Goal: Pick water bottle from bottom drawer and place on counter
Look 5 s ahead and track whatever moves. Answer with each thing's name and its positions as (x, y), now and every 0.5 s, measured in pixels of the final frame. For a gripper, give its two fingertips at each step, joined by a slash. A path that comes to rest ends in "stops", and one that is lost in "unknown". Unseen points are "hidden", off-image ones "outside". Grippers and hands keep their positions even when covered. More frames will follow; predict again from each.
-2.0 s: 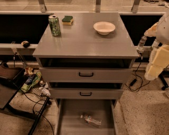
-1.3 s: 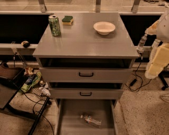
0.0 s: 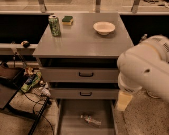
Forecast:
robot gripper: (121, 110)/(124, 76) (120, 115)/(122, 83) (115, 121)/(118, 92) (109, 127)/(112, 102) (102, 133)/(106, 112) (103, 134)/(106, 114) (101, 132)/(106, 112) (99, 128)/(103, 111) (96, 127)/(101, 112) (96, 127)/(100, 112) (94, 128)/(98, 114)

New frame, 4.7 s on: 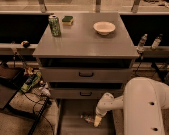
clear plastic water bottle: (92, 120) (92, 120) (91, 121) (91, 122) (91, 122) (91, 123) (92, 123) (97, 120) (103, 108) (105, 103) (109, 104)
robot gripper: (96, 126)/(100, 111) (93, 129)/(97, 115) (93, 129)/(96, 117) (93, 129)/(96, 119) (93, 129)/(96, 122) (94, 129)/(96, 122) (95, 129)/(97, 122) (100, 126)/(102, 118) (106, 115)/(108, 106) (107, 109)/(109, 100) (111, 111)/(113, 101)

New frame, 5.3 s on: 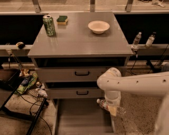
clear plastic water bottle: (112, 107) (123, 110) (130, 94) (131, 73) (127, 56) (123, 39) (114, 35) (106, 39) stops
robot gripper: (114, 115)/(116, 104) (124, 120)/(127, 107) (130, 103)/(134, 90) (130, 82)/(136, 69) (125, 65)/(131, 52) (121, 48)/(127, 35) (113, 43)/(118, 32) (108, 46)/(111, 35) (107, 46)/(111, 35) (105, 48)/(111, 33) (103, 51)/(111, 31)

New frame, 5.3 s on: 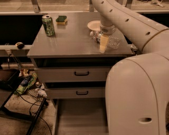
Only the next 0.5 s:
robot gripper: (102, 52)/(111, 30) (103, 49)/(112, 26)

